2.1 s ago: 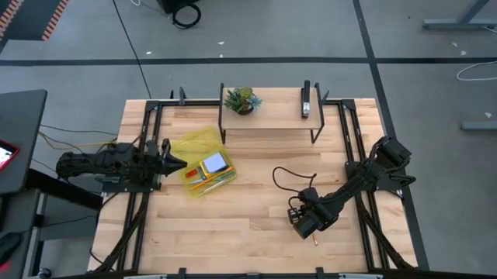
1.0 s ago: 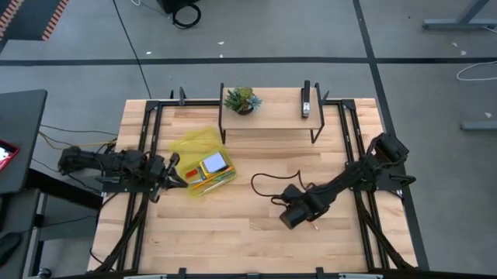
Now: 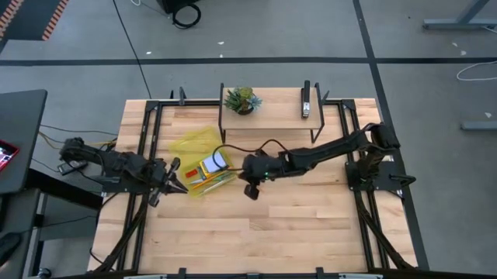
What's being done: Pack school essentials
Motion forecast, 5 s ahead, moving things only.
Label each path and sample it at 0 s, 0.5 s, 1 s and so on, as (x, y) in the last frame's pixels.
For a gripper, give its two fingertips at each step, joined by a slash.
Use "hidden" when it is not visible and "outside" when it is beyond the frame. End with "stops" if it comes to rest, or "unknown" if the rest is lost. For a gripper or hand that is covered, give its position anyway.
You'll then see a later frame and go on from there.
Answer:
orange pencil: (245, 174) (231, 163) (221, 164) (207, 170) (210, 177) (212, 179) stops
robot's right gripper: (240, 178)/(241, 176) (226, 158)/(227, 156) (219, 156)/(220, 155) (202, 163)/(202, 161) (209, 171)/(208, 169) (211, 173)/(211, 171) (211, 176)/(210, 171) (214, 172)/(213, 166) (218, 156)/(218, 150) (234, 147)/(234, 141) (279, 124)/(278, 117)

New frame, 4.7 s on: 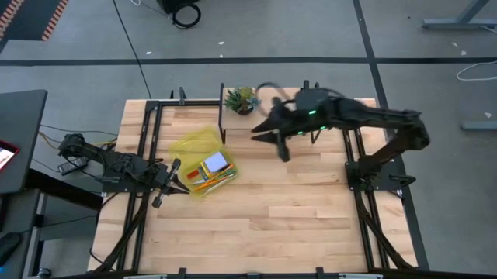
robot's left gripper: (190, 192)/(189, 193) (190, 192)/(189, 193) (190, 192)/(189, 193) (190, 192)/(189, 193) (190, 192)/(189, 193) (190, 192)/(189, 193) (190, 192)/(189, 193) (191, 189)/(190, 191) (191, 188)/(191, 190) (188, 182)/(188, 184) (189, 169)/(188, 171)
robot's right gripper: (250, 139)/(250, 133) (297, 119)/(296, 112) (341, 107)/(339, 100) (356, 112)/(355, 107) (359, 118)/(358, 116) (355, 124)/(354, 122) (345, 127)/(344, 126) (332, 133)/(332, 132) (328, 138)/(327, 136) (325, 139)/(325, 139) (317, 144)/(317, 144)

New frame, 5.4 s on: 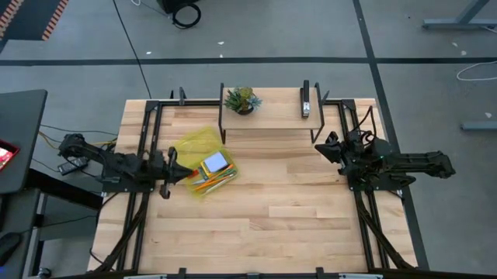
robot's left gripper: (194, 172)/(193, 173) (194, 163)/(194, 165) (194, 156)/(194, 157) (196, 165)/(196, 167) stops

